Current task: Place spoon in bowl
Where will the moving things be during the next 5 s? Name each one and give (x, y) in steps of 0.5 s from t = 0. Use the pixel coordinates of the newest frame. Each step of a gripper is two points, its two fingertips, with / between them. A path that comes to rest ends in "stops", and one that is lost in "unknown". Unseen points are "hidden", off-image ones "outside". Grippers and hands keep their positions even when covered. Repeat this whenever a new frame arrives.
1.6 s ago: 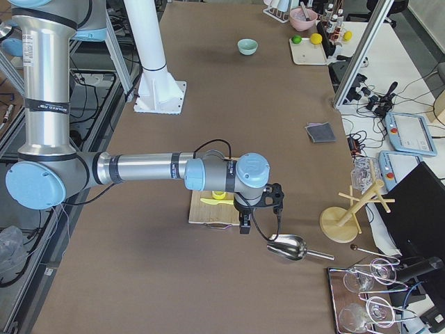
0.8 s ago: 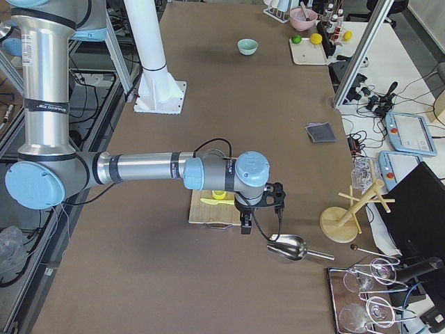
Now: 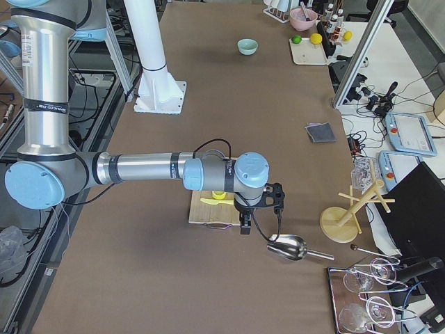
robot's left gripper: outside outside outside outside outside (258, 3)/(254, 8) (252, 26)/(249, 30) (249, 38)/(247, 42) (249, 40)/(247, 44) (248, 43)/(247, 45) (247, 45)/(247, 45)
robot's right gripper: (244, 204)/(244, 229) (244, 203)/(244, 228) (244, 203)/(244, 228) (245, 200)/(246, 225) (248, 197)/(249, 221) (254, 188)/(257, 212) (253, 187)/(256, 211) (254, 186)/(256, 210) (254, 183)/(256, 207) stops

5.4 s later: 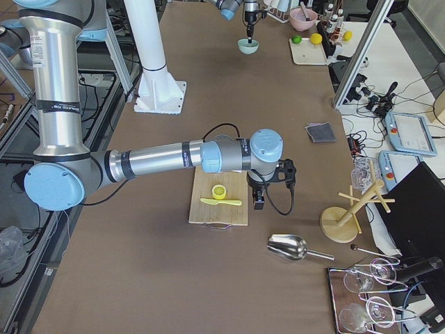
mint green bowl: (248, 46) (259, 58) (253, 74) (247, 87) (246, 89) (245, 92) stops
robot's left gripper: (248, 44)/(248, 45) (258, 54)/(258, 54) (250, 75)/(250, 76) (244, 87)/(244, 88) (242, 88)/(242, 90) (253, 69)/(253, 73) (262, 48)/(261, 52) (265, 41)/(262, 46) stops
robot's right gripper: (254, 181)/(256, 205) (256, 166)/(258, 188) (257, 143)/(256, 163) (253, 133)/(251, 152) (251, 133)/(249, 151) (246, 140)/(245, 157) (240, 145)/(240, 161) (234, 151)/(234, 166) (233, 159)/(235, 174) (233, 161)/(234, 177) (231, 165)/(232, 175)

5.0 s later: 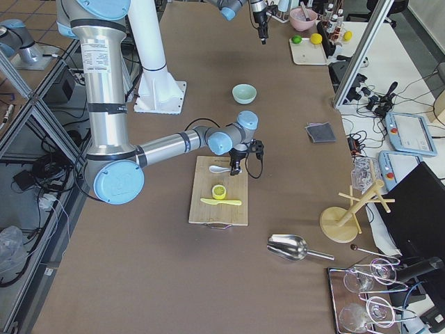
white spoon: (225, 169) (229, 155) (234, 141) (239, 126) (247, 103) (252, 90) (249, 92) (249, 94) (250, 95) hidden hidden
robot's left gripper: (265, 40)/(262, 46) (265, 40)/(262, 46) (265, 40)/(262, 46) (266, 36)/(263, 42) (267, 24)/(264, 31) (267, 22)/(262, 29) (266, 23)/(262, 30) (266, 24)/(262, 31) (267, 24)/(262, 31) (268, 16)/(263, 23) (266, 5)/(262, 12)
robot's right gripper: (231, 165)/(232, 175) (232, 167)/(232, 170) (237, 146)/(237, 149) (251, 114)/(251, 117) (260, 94)/(260, 97) (259, 89)/(259, 91) (256, 91)/(256, 93) (253, 90)/(253, 93) (256, 80)/(254, 91) (258, 81)/(257, 94) (267, 110)/(269, 126)

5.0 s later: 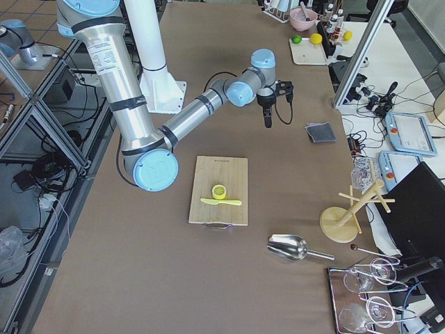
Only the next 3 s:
robot's left gripper: (266, 5)/(262, 12) (262, 0)/(258, 7) outside/(255, 6) outside outside stops
robot's right gripper: (267, 110)/(269, 126) (276, 144)/(280, 162) (269, 197)/(275, 221) (260, 216)/(264, 241) (257, 206)/(260, 230) (250, 197)/(252, 222) (249, 198)/(251, 223)

